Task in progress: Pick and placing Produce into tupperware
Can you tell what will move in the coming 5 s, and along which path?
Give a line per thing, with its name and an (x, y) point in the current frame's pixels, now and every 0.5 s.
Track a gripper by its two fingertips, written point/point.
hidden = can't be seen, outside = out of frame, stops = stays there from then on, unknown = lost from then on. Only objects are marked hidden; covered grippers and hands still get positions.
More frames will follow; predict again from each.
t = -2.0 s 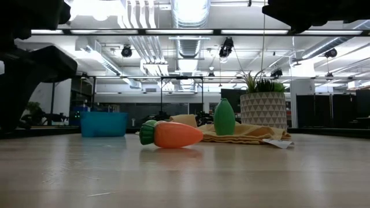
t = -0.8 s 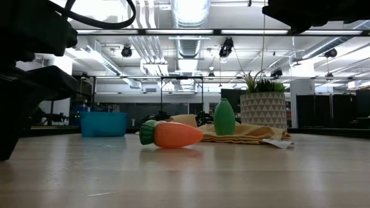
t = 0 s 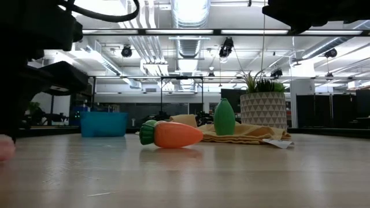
pink toy produce: (1, 148) (59, 102) (115, 59) (127, 61) (120, 85) (118, 99) (117, 109) hidden hidden hidden hidden
robot's left gripper: outside (84, 89)/(81, 88) (132, 48)/(132, 48) (131, 57)/(132, 57) (121, 87)/(122, 87) (119, 104)/(119, 104) (117, 110)/(118, 111) (117, 109)/(119, 110) (117, 109)/(119, 110) (116, 109)/(120, 110) (133, 90)/(136, 83)

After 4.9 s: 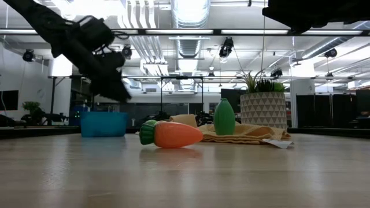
robot's left gripper: (126, 102)/(130, 98) (142, 6)/outside outside outside outside (176, 3)/outside (177, 47)/(172, 38) (172, 88)/(161, 83) (169, 109)/(160, 103) (170, 120)/(167, 118) (169, 125)/(168, 123)

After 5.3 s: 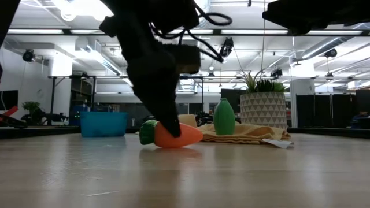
orange toy carrot: (171, 135) (171, 134) (171, 134) (171, 134) (171, 128) (168, 101) (143, 72) (126, 70) (114, 90) (108, 107) (106, 112)
robot's left gripper: (174, 134)/(175, 135) (171, 138)/(171, 140) (167, 140)/(166, 142) (172, 136)/(171, 137) (173, 134)/(172, 134) (171, 105)/(170, 103) (144, 71)/(145, 71) (127, 67)/(131, 68) (109, 89)/(114, 91) (103, 108)/(108, 112) (103, 112)/(108, 116)

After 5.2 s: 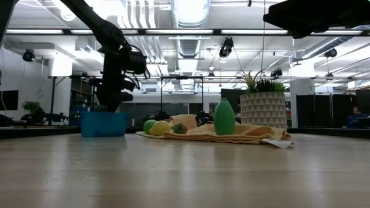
robot's left gripper: (105, 111)/(109, 115) (105, 111)/(109, 115) (105, 111)/(109, 115) (104, 111)/(109, 115) (103, 104)/(109, 109) (125, 68)/(132, 65) (149, 49)/(149, 44) (155, 76)/(156, 74) (153, 107)/(157, 106) (157, 108)/(164, 105) (155, 110)/(163, 107)

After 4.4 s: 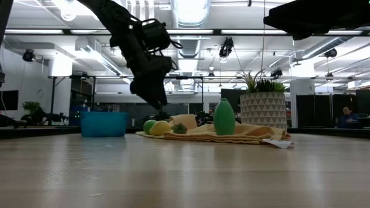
robot's left gripper: (158, 108)/(164, 104) (155, 110)/(163, 107) (153, 116)/(164, 112) (152, 127)/(164, 125) (155, 127)/(167, 124) (156, 127)/(167, 125) (156, 127)/(166, 125) (154, 135)/(163, 134) (155, 133)/(164, 132) (156, 132)/(162, 132) (155, 129)/(160, 129)

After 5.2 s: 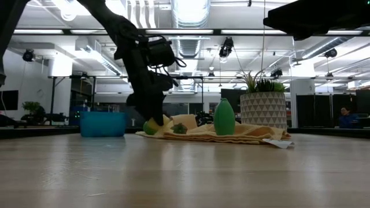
yellow lemon: (158, 121) (154, 99) (144, 77) (124, 83) (112, 90) hidden hidden hidden hidden hidden hidden
robot's left gripper: (154, 125)/(159, 125) (153, 103)/(157, 100) (143, 79)/(146, 76) (117, 85)/(122, 86) (103, 99)/(108, 101) (102, 114)/(106, 116) (102, 115)/(106, 117) (101, 113)/(106, 117) (112, 89)/(117, 90) (150, 40)/(149, 25) (168, 57)/(167, 58)

